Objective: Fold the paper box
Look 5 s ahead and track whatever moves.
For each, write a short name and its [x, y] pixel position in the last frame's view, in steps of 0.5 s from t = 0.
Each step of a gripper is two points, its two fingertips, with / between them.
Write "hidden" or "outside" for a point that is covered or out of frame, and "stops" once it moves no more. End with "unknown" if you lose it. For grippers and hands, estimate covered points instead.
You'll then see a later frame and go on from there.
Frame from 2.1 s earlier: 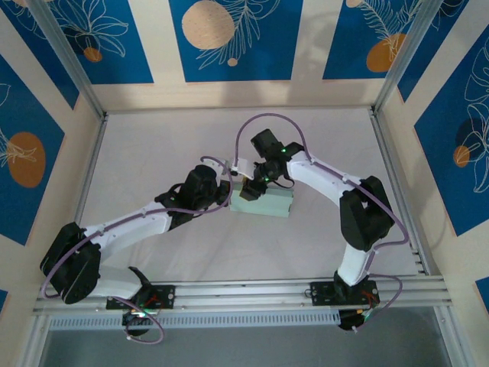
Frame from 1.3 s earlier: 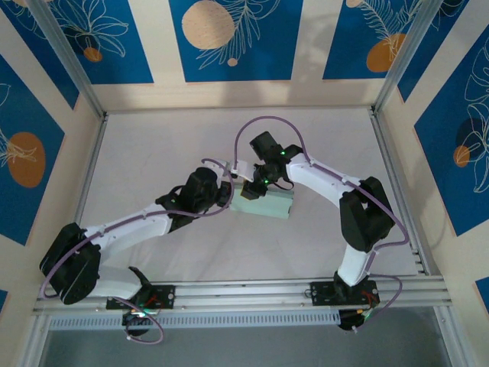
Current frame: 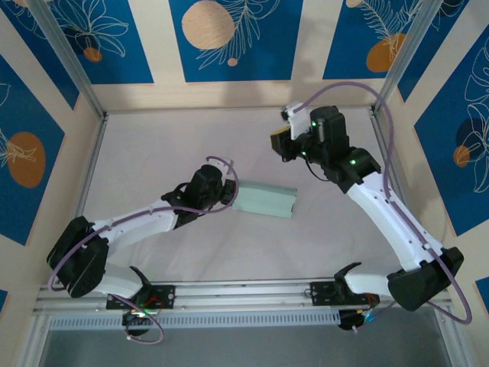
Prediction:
mint green paper box: [265, 200] [270, 200] [269, 201] [266, 197] [263, 193] [262, 192] [262, 192] [262, 191] [261, 191] stops
robot's left gripper: [234, 186]/[234, 186] [239, 187]/[239, 187] [238, 190]/[238, 190] [238, 191]/[238, 191] [223, 199]/[229, 201] [222, 194]/[232, 192] [224, 186]/[232, 183] [231, 185]/[235, 182] [233, 185]/[235, 184] [232, 187]/[234, 187] [232, 190]/[236, 190]
robot's right gripper: [271, 137]/[275, 135] [292, 146]/[293, 146] [263, 184]/[264, 184] [260, 192]/[261, 192] [259, 192]/[260, 192] [257, 187]/[258, 187] stops

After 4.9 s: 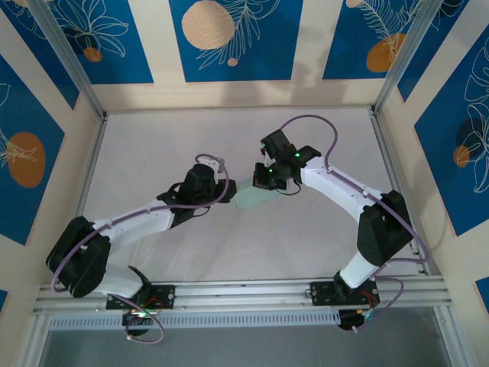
mint green paper box: [261, 188] [254, 187] [220, 180] [211, 185] [206, 188] [208, 189] [215, 190] [213, 193] [210, 195] [208, 196] [212, 196]
robot's left gripper: [232, 189]/[236, 189] [227, 193]/[237, 193] [213, 200]/[223, 197] [213, 195]/[224, 193] [190, 198]/[200, 193] [193, 219]/[198, 213] [196, 203]/[197, 202] [206, 179]/[206, 178] [210, 181]/[217, 176] [195, 162]/[217, 162] [200, 180]/[214, 175]
robot's right gripper: [256, 185]/[257, 185] [256, 183]/[257, 183] [255, 185]/[256, 185] [235, 162]/[245, 164] [219, 159]/[237, 157] [207, 165]/[220, 163] [226, 177]/[236, 173] [221, 220]/[231, 214] [229, 205]/[244, 205] [235, 202]/[247, 204] [232, 198]/[240, 201]

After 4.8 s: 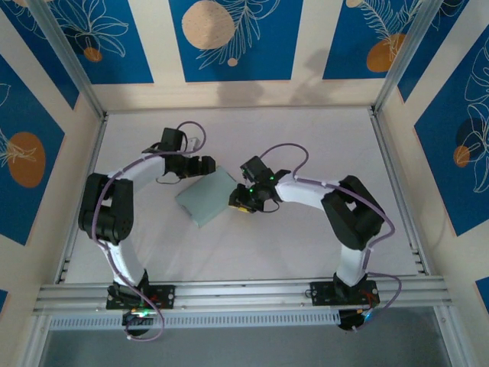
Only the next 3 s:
mint green paper box: [208, 196] [219, 194] [222, 194] stops
robot's left gripper: [198, 172]/[215, 169] [200, 194]/[214, 188] [211, 197]/[227, 193] [178, 172]/[201, 168] [146, 182]/[173, 184] [143, 181]/[169, 181] [147, 173]/[173, 175]
robot's right gripper: [232, 205]/[239, 207] [232, 178]/[240, 182] [229, 170]/[242, 172] [265, 179]/[290, 178] [307, 174]/[335, 173] [316, 180]/[340, 182] [307, 168]/[331, 166]

